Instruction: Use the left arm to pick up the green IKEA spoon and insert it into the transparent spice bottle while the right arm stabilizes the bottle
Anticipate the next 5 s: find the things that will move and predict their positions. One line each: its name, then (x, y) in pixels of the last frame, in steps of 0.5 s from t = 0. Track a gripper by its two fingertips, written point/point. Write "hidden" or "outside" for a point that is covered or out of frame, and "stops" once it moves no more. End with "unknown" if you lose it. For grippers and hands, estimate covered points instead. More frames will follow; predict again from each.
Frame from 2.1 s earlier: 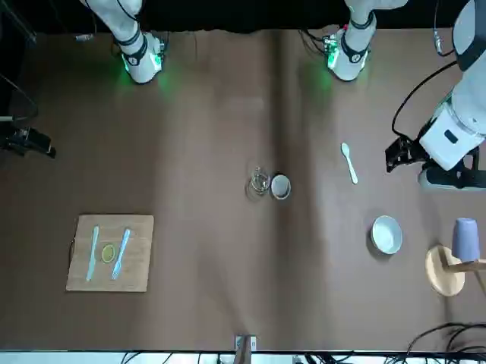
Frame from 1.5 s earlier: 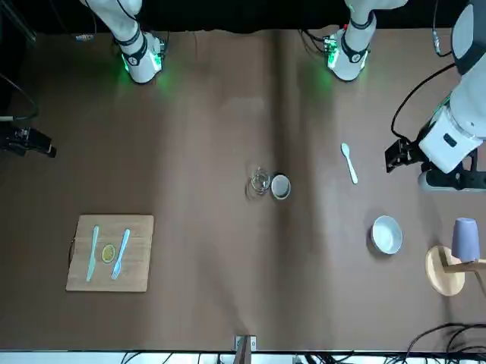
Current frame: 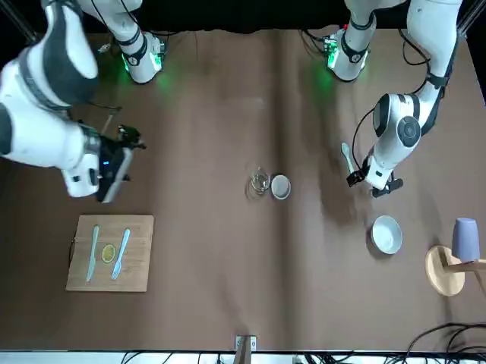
pale green plastic spoon: (349, 162) (349, 162) (349, 162) (349, 163) (349, 164) (347, 177) (345, 198) (347, 201) (354, 197) (359, 205) (338, 213)
left gripper: (129, 180)/(141, 147) (175, 180)/(177, 144) (212, 183)/(206, 151) (224, 187)/(220, 157) (236, 192)/(234, 163) (242, 196)/(242, 168) (245, 199)/(245, 172) (252, 198)/(253, 170) (259, 194)/(260, 167) (263, 191)/(264, 165) (263, 190)/(264, 165)
right gripper: (361, 187)/(384, 178) (356, 180)/(372, 175) (355, 179)/(362, 177) (355, 179)/(361, 177) (355, 178)/(360, 177) (354, 192)/(358, 191) (352, 215)/(357, 214) (352, 220)/(358, 218) (354, 219)/(359, 220) (354, 221)/(359, 224) (333, 224)/(335, 223)

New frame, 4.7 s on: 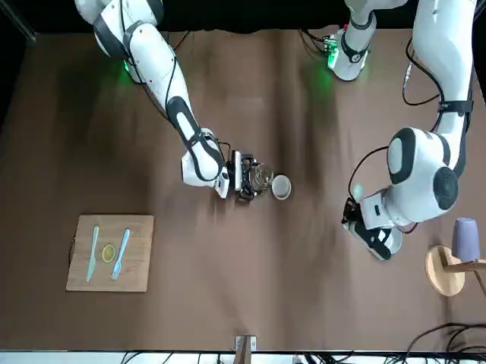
pale green plastic spoon: (356, 208) (329, 215) (302, 211) (287, 194) (283, 180) (277, 174) (271, 169) (270, 171) (269, 172) (268, 174) (267, 177)
right gripper: (350, 221)/(355, 225) (325, 225)/(325, 222) (300, 219)/(299, 211) (285, 199)/(287, 191) (281, 182)/(284, 175) (275, 177)/(278, 170) (268, 171)/(271, 166) (268, 173)/(271, 167) (267, 174)/(270, 168) (266, 176)/(269, 170) (266, 182)/(271, 167)

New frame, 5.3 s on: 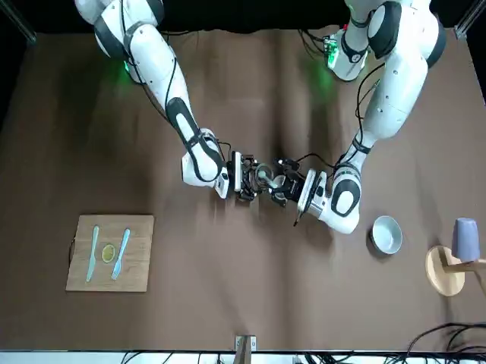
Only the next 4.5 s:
left gripper: (263, 190)/(264, 165) (260, 195)/(261, 166) (251, 203)/(250, 175) (232, 213)/(230, 185) (197, 225)/(195, 195) (146, 236)/(151, 207) (95, 236)/(108, 209) (42, 218)/(67, 194) outside outside
right gripper: (267, 190)/(277, 162) (275, 197)/(285, 164) (302, 200)/(309, 164) (344, 199)/(338, 163) (385, 200)/(374, 175) (395, 186)/(414, 178) (402, 179)/(441, 182) (406, 183)/(446, 186) (415, 175)/(455, 176) (424, 162)/(466, 162)

